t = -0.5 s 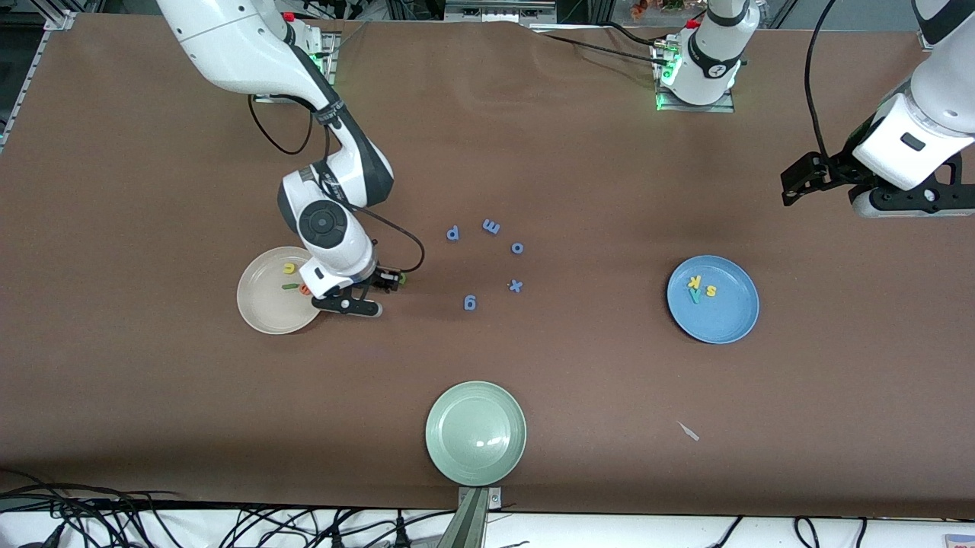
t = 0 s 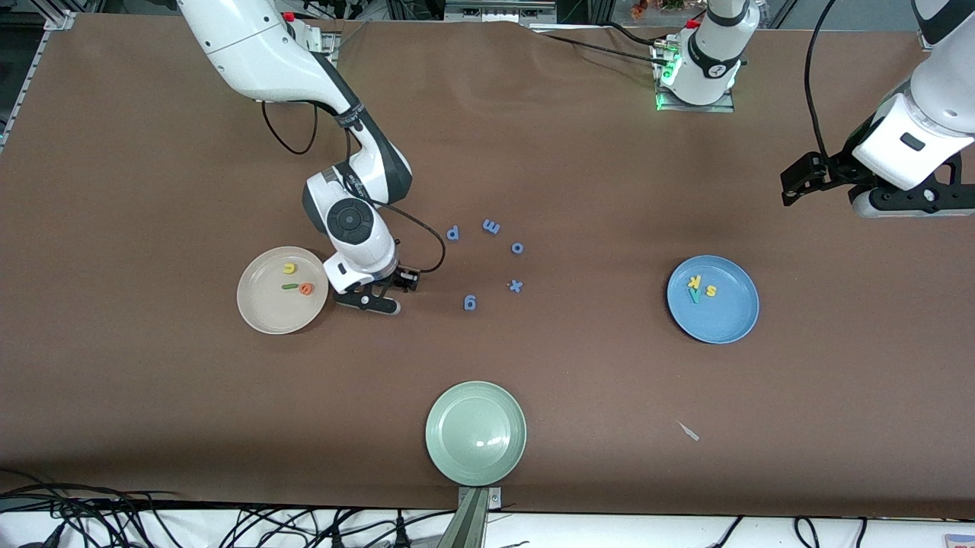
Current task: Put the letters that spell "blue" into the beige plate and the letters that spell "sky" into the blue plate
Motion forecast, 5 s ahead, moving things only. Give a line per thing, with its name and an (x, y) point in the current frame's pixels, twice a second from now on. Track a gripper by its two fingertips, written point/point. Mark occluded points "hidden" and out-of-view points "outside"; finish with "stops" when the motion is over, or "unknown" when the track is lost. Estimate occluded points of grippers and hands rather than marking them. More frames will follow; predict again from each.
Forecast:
robot's right gripper: (380, 284)/(405, 289) (384, 279)/(408, 284) (390, 281)/(405, 284) (326, 288)/(342, 289) (270, 279)/(286, 277) (251, 281)/(288, 277) (214, 272)/(262, 268) (130, 205)/(186, 204) (99, 192)/(157, 192) (96, 200)/(155, 199) (97, 200)/(156, 200)

